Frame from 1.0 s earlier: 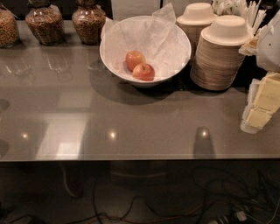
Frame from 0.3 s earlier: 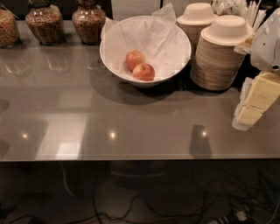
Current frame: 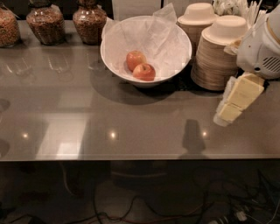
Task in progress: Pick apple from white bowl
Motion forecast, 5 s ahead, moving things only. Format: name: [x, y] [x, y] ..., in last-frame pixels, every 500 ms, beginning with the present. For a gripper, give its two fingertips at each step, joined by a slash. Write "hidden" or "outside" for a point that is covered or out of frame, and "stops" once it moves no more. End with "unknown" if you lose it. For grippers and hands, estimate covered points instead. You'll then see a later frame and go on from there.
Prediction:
robot gripper with yellow fingers: [220, 124]/[220, 115] [188, 105]/[189, 98] [161, 88]/[164, 82] [147, 76]/[148, 71] [145, 73]/[145, 68] [144, 72]/[145, 67] [141, 71]/[143, 65] [138, 70]/[140, 64] [136, 73]/[138, 66] [136, 78]/[138, 69] [135, 79]/[138, 70]

